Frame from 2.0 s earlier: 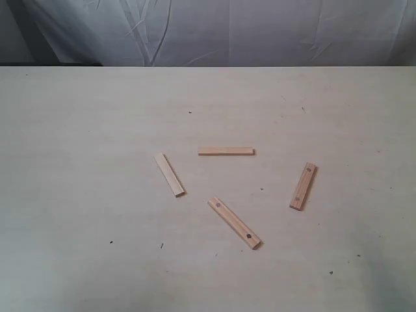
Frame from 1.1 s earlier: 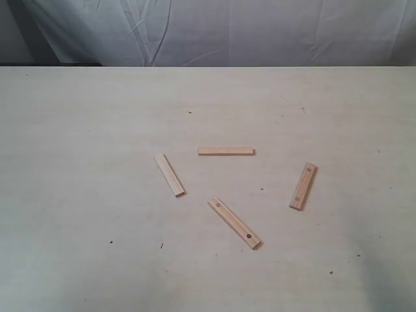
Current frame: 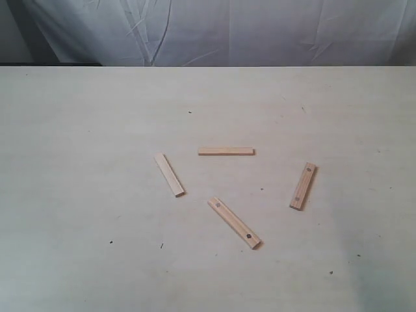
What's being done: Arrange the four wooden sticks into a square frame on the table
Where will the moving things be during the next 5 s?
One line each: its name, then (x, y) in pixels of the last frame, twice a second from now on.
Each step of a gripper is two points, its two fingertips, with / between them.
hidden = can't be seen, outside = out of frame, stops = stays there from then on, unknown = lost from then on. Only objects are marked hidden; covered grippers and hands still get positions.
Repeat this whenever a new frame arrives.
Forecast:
plain wooden stick: (226, 151) (226, 151) (226, 151) (226, 151) (226, 151) (224, 152) (225, 149) hidden (234, 143) stops
plain wooden stick: (169, 175) (169, 175) (169, 175) (169, 175) (169, 175) (169, 175) (169, 175) (169, 175) (169, 175) (165, 173) (161, 171)
darker wooden stick with two dots: (303, 187) (303, 187) (303, 187) (303, 187) (296, 172) (262, 167) (244, 166) (249, 165) stops
robot's left gripper: outside (27, 83)/(27, 83) (56, 128)/(57, 128) (100, 144)/(101, 144) (119, 142)/(119, 142) (118, 137)/(118, 137) (117, 134)/(118, 134) (127, 148)/(130, 147) (147, 159)/(169, 158) (160, 168)/(181, 169) (143, 162)/(163, 167)
robot's right gripper: outside (385, 138)/(385, 138) (309, 162)/(310, 162) (292, 175)/(318, 183) (293, 190)/(306, 193) (235, 167)/(247, 167) (237, 170)/(248, 171) (243, 167)/(257, 167) (267, 110)/(293, 115) (282, 109)/(309, 112) (282, 109)/(308, 112)

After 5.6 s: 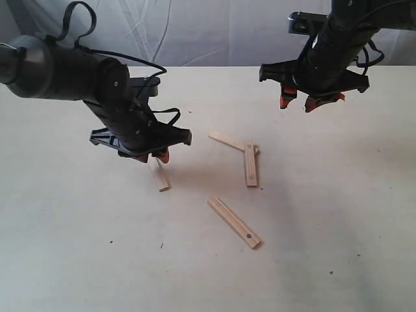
plain wooden stick: (155, 169) (154, 169) (153, 169) (152, 167) (176, 150) (201, 146) (210, 151) stops
robot's left gripper: (147, 160)/(168, 160) (142, 168)/(163, 168) (145, 162)/(166, 160) (147, 171)/(158, 173) (180, 132)/(190, 136) (204, 147)/(213, 151) (206, 148)/(216, 151) (204, 136)/(223, 143) (196, 133)/(199, 134) (208, 159)/(208, 159) (208, 158)/(209, 158)
robot's right gripper: (280, 105)/(307, 108) (281, 107)/(307, 109) (281, 106)/(307, 108) (280, 106)/(307, 108) (280, 127)/(305, 129) (285, 119)/(310, 121) (286, 121)/(310, 123) (289, 114)/(315, 116) (290, 159)/(291, 159) (278, 174)/(278, 174) (263, 178)/(264, 178)

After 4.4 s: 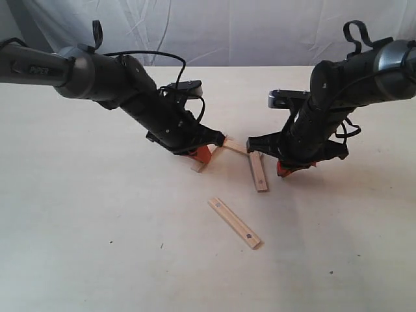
darker wooden stick with two dots: (257, 168) (256, 168) (250, 168) (245, 168) (245, 168) hidden hidden (246, 168) (242, 171) stops
long wooden stick with two dots: (235, 223) (235, 223) (235, 223) (235, 223) (235, 223) (233, 218) (227, 200) (216, 170) (215, 174) stops
robot's left gripper: (209, 158)/(209, 158) (208, 158)/(209, 158) (208, 158)/(209, 158) (208, 157)/(208, 157) (112, 95)/(112, 95) (74, 72)/(75, 72) (74, 71)/(75, 71) (74, 71)/(75, 71) (74, 71)/(75, 71) (74, 70)/(75, 70) (28, 48)/(28, 48)
robot's right gripper: (280, 172)/(280, 172) (267, 177)/(267, 177) (254, 180)/(254, 180) (250, 177)/(250, 177) (244, 191)/(244, 191) (224, 232)/(243, 218) (214, 180)/(223, 172) (213, 176)/(220, 167) (211, 179)/(218, 170) (206, 181)/(222, 164) (298, 126)/(299, 125)

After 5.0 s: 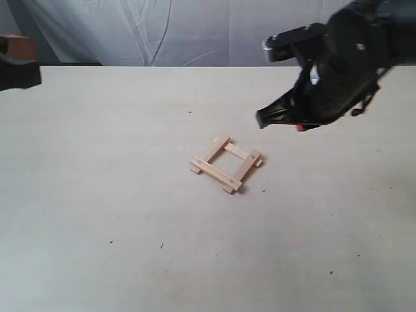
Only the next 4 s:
robot's left gripper: (28, 48)/(28, 48) outside outside outside outside outside outside outside outside
robot's right gripper: (298, 126)/(299, 125) (367, 89)/(367, 89) (400, 64)/(400, 64) outside outside outside stops

